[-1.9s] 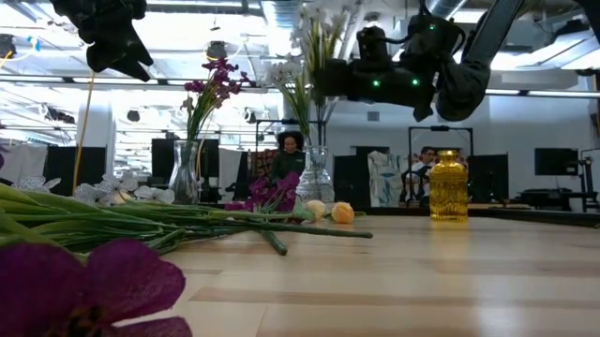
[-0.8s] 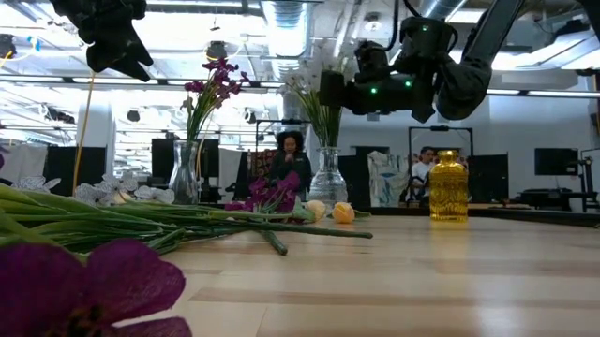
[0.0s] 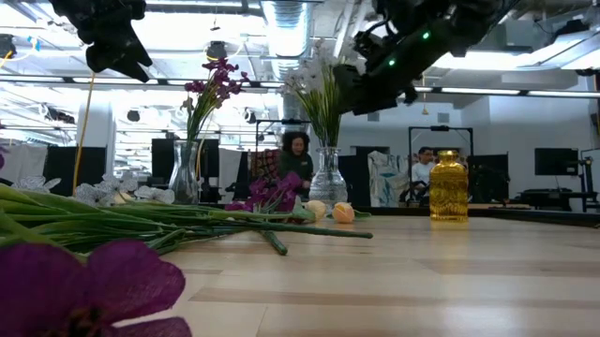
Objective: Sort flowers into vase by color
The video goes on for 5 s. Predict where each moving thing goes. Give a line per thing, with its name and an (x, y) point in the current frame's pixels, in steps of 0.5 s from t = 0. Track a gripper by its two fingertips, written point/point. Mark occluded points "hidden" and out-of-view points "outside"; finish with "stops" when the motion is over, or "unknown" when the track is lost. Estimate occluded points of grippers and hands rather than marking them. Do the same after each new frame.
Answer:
peach tulip: (274, 213) (274, 213) (274, 213) (274, 213) (274, 213) (274, 213) (274, 213) (273, 214) (275, 216) (303, 209) (358, 167)
peach tulip: (311, 214) (311, 214) (311, 214) (311, 214) (311, 214) (311, 214) (311, 214) (311, 214) (315, 215) (341, 216) (390, 217)
purple flower sprig: (117, 262) (117, 262) (117, 262) (117, 262) (117, 262) (117, 262) (117, 262) (121, 260) (124, 253) (126, 244) (127, 239)
robot's left gripper: (147, 80)/(150, 66) (148, 76)/(148, 60) (171, 79)/(161, 63) (213, 110)/(204, 93) (269, 166)/(273, 152) (284, 205)/(292, 200) (277, 209)/(287, 206) (273, 222)/(282, 221) (276, 224)/(282, 223) (286, 214)/(288, 213) (324, 147)/(324, 147)
robot's right gripper: (337, 112)/(355, 113) (346, 86)/(363, 90) (339, 79)/(354, 86) (338, 70)/(353, 80) (339, 62)/(353, 74) (340, 60)/(353, 72) (340, 61)/(353, 73) (340, 61)/(353, 73) (342, 64)/(354, 75) (343, 58)/(355, 70) outside/(355, 19)

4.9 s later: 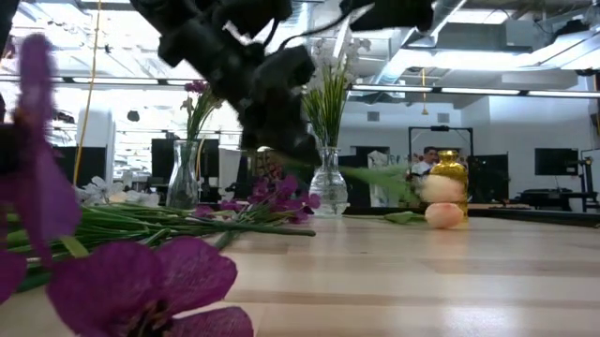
peach tulip: (361, 174) (348, 136) (336, 98) (323, 60) (326, 51) (329, 43) (332, 37) (334, 31) (332, 30) (315, 15) (294, 3)
robot's left gripper: (322, 160)/(322, 159) (320, 94)/(320, 94) (306, 58)/(306, 58) (305, 56)/(305, 56) (307, 53)/(307, 53) (312, 42)/(312, 42) (316, 29)/(316, 28) (316, 29)/(316, 29) (316, 29)/(316, 28) (300, 15)/(300, 15) (282, 0)/outside
robot's right gripper: (343, 9)/(353, 29) outside outside/(345, 24) (342, 15)/(370, 43) (343, 30)/(369, 59) (347, 12)/(372, 42) outside/(369, 9) outside/(401, 29) (354, 30)/(375, 64) (297, 5)/(310, 27) outside/(287, 11)

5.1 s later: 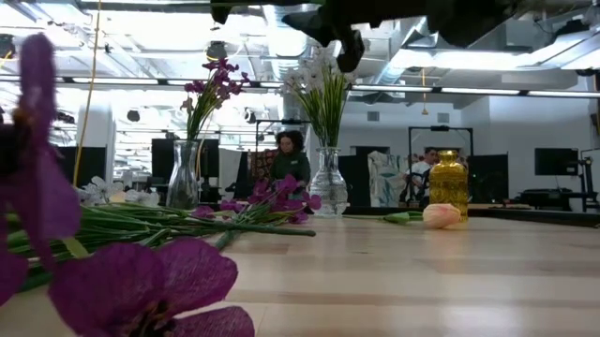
peach tulip: (291, 2) (298, 6) (298, 5) (298, 5) (298, 4) hidden hidden hidden hidden hidden (454, 52)
robot's left gripper: (282, 0)/(282, 0) (280, 6)/(280, 6) (280, 6)/(280, 6) (280, 6)/(280, 5) (280, 5)/(280, 5) (280, 6)/(280, 6) (281, 3)/(281, 0) outside (213, 27)/(212, 22) (213, 40)/(211, 35) (213, 40)/(211, 35)
robot's right gripper: (279, 0)/(286, 17) outside outside/(297, 5) (290, 5)/(298, 20) (288, 2)/(295, 16) (289, 5)/(290, 7) outside outside (435, 19)/(436, 19) (452, 52)/(454, 53) (455, 67)/(456, 67)

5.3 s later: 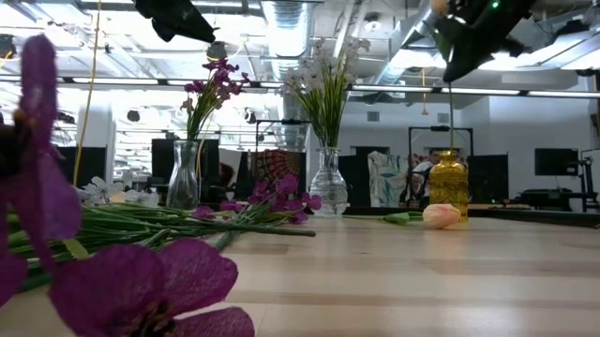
peach tulip: (448, 67) (439, 80) (433, 102) (429, 112) (428, 114) (427, 114) (427, 114) (427, 114) (427, 114) (427, 114) hidden
peach tulip: (388, 217) (388, 217) (388, 217) (388, 217) (388, 217) (388, 217) (388, 217) (388, 217) (388, 217) (394, 218) (410, 219)
robot's right gripper: (446, 81)/(447, 81) (438, 95)/(441, 95) (440, 97)/(444, 97) (436, 98)/(448, 100) (436, 82)/(449, 92) (413, 103)/(428, 112) (377, 178)/(394, 178) (379, 211)/(396, 207) (384, 214)/(399, 211) (391, 218)/(402, 216) (402, 225)/(410, 223)

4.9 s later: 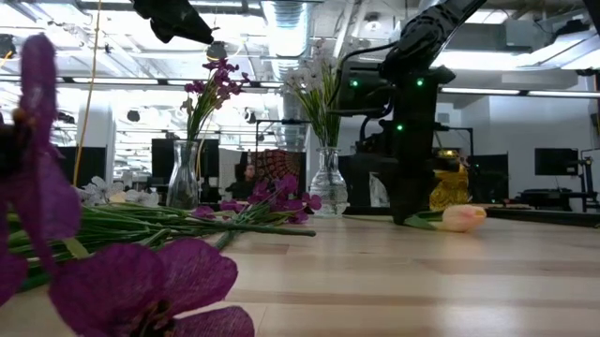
white flower sprig: (327, 114) (323, 114) (304, 110) stops
clear textured glass vase: (328, 183) (325, 183) (307, 183) stops
peach tulip: (406, 219) (428, 221) (442, 224) (406, 171) (364, 132) (317, 101) (279, 76) (274, 73) (269, 69) (261, 65) (263, 64)
purple flower sprig: (263, 210) (263, 210) (263, 210) (243, 195) (241, 193) (252, 200) (262, 206) stops
robot's left gripper: (211, 41)/(210, 36) (211, 41)/(210, 36) (211, 41)/(210, 36) (213, 37)/(210, 30) (244, 58)/(239, 47) (258, 68)/(255, 54) (263, 82)/(261, 70) (264, 67)/(264, 55) (256, 78)/(257, 71) (253, 78)/(253, 78) (255, 77)/(255, 76)
robot's right gripper: (400, 224)/(410, 223) (411, 226)/(413, 226) (428, 230)/(429, 230) (414, 187)/(414, 186) (354, 116)/(353, 115) (315, 83)/(314, 82) (304, 74)/(303, 72) (303, 74)/(303, 72) (303, 73)/(302, 72) (292, 64)/(291, 62) (293, 67)/(291, 60)

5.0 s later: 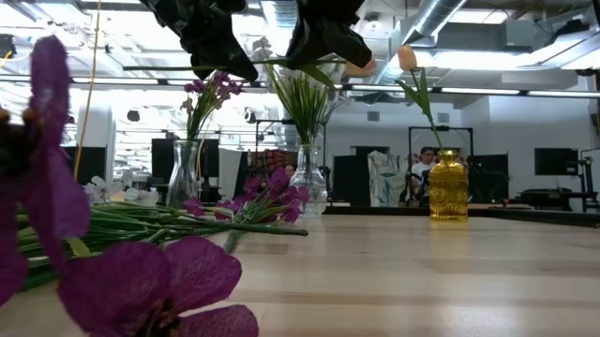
peach tulip: (263, 64) (267, 63) (268, 62) (276, 53) (286, 35) (287, 28) (284, 11) (272, 9) (272, 11) hidden hidden
robot's left gripper: (255, 77)/(255, 76) (255, 76)/(255, 76) (255, 76)/(255, 76) (266, 64)/(266, 64) (275, 51)/(275, 51) (282, 40)/(282, 40) (290, 20)/(290, 20) (290, 14)/(290, 14) (290, 16)/(290, 15) (280, 18)/(280, 4) (275, 21)/(275, 8)
robot's right gripper: (293, 67)/(291, 60) (292, 69)/(292, 57) (325, 10)/(333, 11) (410, 8)/(425, 8) (369, 81)/(385, 92) (325, 52)/(329, 63) (301, 7)/(303, 19) outside/(297, 2) outside (320, 11)/(321, 13) (410, 4)/(412, 6)

